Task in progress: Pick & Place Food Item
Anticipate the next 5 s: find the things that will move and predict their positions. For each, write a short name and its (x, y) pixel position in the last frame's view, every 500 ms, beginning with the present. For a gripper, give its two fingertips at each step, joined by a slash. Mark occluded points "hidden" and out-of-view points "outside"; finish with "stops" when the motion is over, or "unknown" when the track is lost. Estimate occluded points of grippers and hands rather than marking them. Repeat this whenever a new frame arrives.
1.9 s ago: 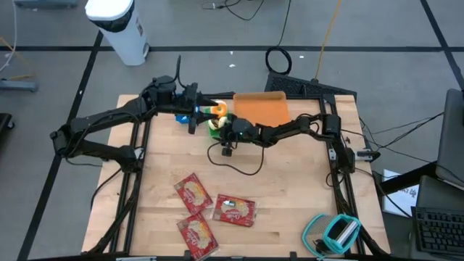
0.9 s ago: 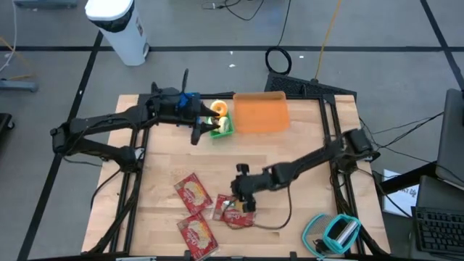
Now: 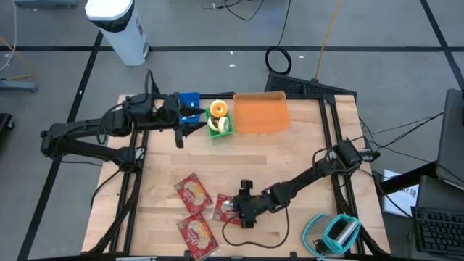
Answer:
small wrapped candy: (229, 203) (228, 202) (227, 201) (229, 182) (233, 152) (238, 152) (235, 149) (245, 155) (245, 157) (242, 158) (240, 159)
robot's left gripper: (205, 110)/(206, 122) (212, 116)/(213, 127) (215, 119)/(216, 130) (217, 133)/(218, 142) (230, 147)/(233, 154) (234, 146)/(236, 151) (235, 141)/(235, 141) stops
robot's right gripper: (232, 209)/(232, 200) (232, 206)/(232, 201) (232, 205)/(232, 202) (233, 184)/(233, 181) (236, 155)/(237, 152) (236, 152)/(237, 149) (236, 151)/(238, 147) (240, 155)/(243, 146) (245, 154)/(249, 148) (239, 158)/(243, 153) (239, 162)/(241, 155)

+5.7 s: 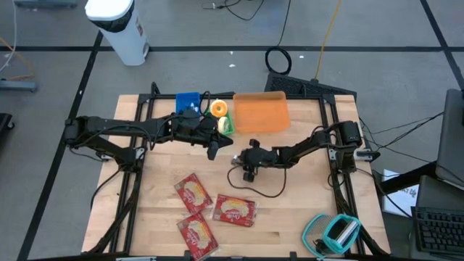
small wrapped candy: (236, 161) (236, 161) (236, 162) (236, 162) (236, 162) (237, 152) (242, 143) (244, 143) (244, 143) (219, 120) hidden
robot's left gripper: (233, 141)/(233, 142) (233, 141)/(233, 142) (233, 141)/(233, 142) (233, 140)/(233, 141) (233, 140)/(233, 140) (233, 143)/(233, 144) (239, 139)/(243, 145) (245, 140)/(248, 144) (246, 142)/(247, 143) (224, 116)/(225, 118) (193, 108)/(196, 108)
robot's right gripper: (236, 161)/(237, 157) (236, 165)/(235, 155) (236, 165)/(234, 155) (237, 167)/(235, 159) (236, 163)/(236, 159) (239, 149)/(239, 147) (242, 143)/(243, 141) (243, 144)/(243, 141) (243, 144)/(243, 141) (247, 149)/(251, 140) (248, 152)/(251, 145)

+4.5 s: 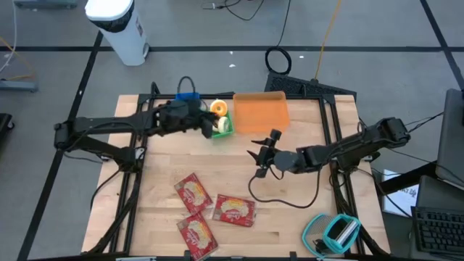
small wrapped candy: (217, 118) hidden hidden (192, 109) stops
red popcorn packet: (235, 210) (235, 210) (235, 210) (235, 210) (235, 210) (235, 210) (234, 209) (233, 207) (235, 193) (242, 155) (250, 117)
robot's left gripper: (220, 114)/(222, 116) (192, 108)/(195, 108) (188, 110)/(193, 111) (196, 108)/(200, 110) (186, 148)/(184, 155) (187, 156)/(184, 163) stops
robot's right gripper: (248, 150)/(251, 141) (248, 152)/(251, 145) (248, 151)/(251, 143) (248, 153)/(251, 146) (248, 182)/(248, 174) (259, 218)/(254, 209) (256, 208)/(251, 201) (252, 204)/(251, 202) (245, 198)/(245, 198) (250, 163)/(250, 163) (257, 111)/(257, 111)

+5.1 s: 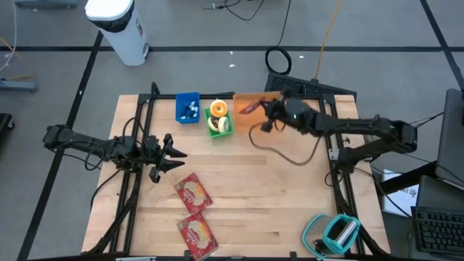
robot's left gripper: (187, 156)/(185, 163) (187, 156)/(185, 163) (187, 156)/(185, 163) (187, 156)/(185, 163) (187, 156)/(185, 163) (187, 156)/(185, 163) (187, 156)/(185, 163) (187, 155)/(185, 162) (189, 156)/(187, 160) (195, 187)/(195, 193) (176, 184)/(181, 189)
robot's right gripper: (259, 101)/(259, 101) (254, 103)/(254, 103) (265, 104)/(265, 104) (266, 98)/(266, 98) (267, 101)/(267, 98) (260, 102)/(264, 95) (242, 165)/(241, 158) (252, 197)/(249, 190) (260, 183)/(258, 176) stops

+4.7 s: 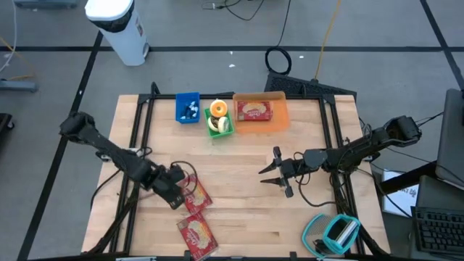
red popcorn packet: (193, 194) (193, 194) (195, 195) (201, 186) (213, 170) (221, 164) (221, 163) (222, 162) (225, 160) (236, 147) (254, 112)
robot's left gripper: (180, 188)/(183, 194) (179, 181)/(185, 188) (185, 180)/(190, 187) (192, 177)/(192, 177) (209, 163)/(209, 163) (224, 163)/(224, 163) (224, 160)/(224, 160) (225, 159)/(225, 160) (232, 159)/(232, 160) (237, 158)/(238, 158) (229, 162)/(229, 163)
robot's right gripper: (260, 180)/(258, 173) (260, 181)/(258, 174) (260, 181)/(258, 174) (260, 181)/(258, 174) (259, 177)/(258, 171) (253, 170)/(253, 161) (232, 184)/(231, 173) (231, 175)/(229, 169) (231, 173)/(231, 173) (245, 152)/(245, 152) (262, 118)/(262, 118)

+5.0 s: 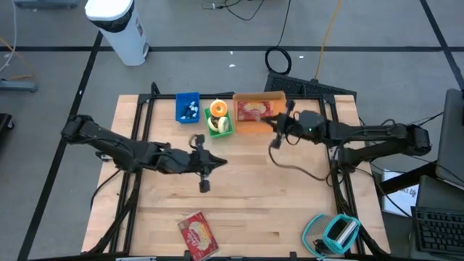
red popcorn packet: (254, 112) (262, 108) (262, 107) (262, 107) (255, 112) stops
robot's left gripper: (229, 162)/(229, 163) (207, 156)/(207, 157) (206, 157)/(206, 158) (206, 158)/(206, 159) (206, 158)/(206, 159) (206, 158)/(206, 159) (206, 158)/(206, 158) (204, 187)/(203, 188) (196, 210)/(198, 219) (198, 208)/(201, 220) (198, 213)/(199, 226)
robot's right gripper: (262, 118)/(262, 118) (274, 103)/(274, 103) (266, 102)/(266, 102) (260, 99)/(261, 99) (245, 106)/(247, 102) (244, 145)/(241, 141) (241, 181)/(238, 174) (258, 177)/(255, 170) stops

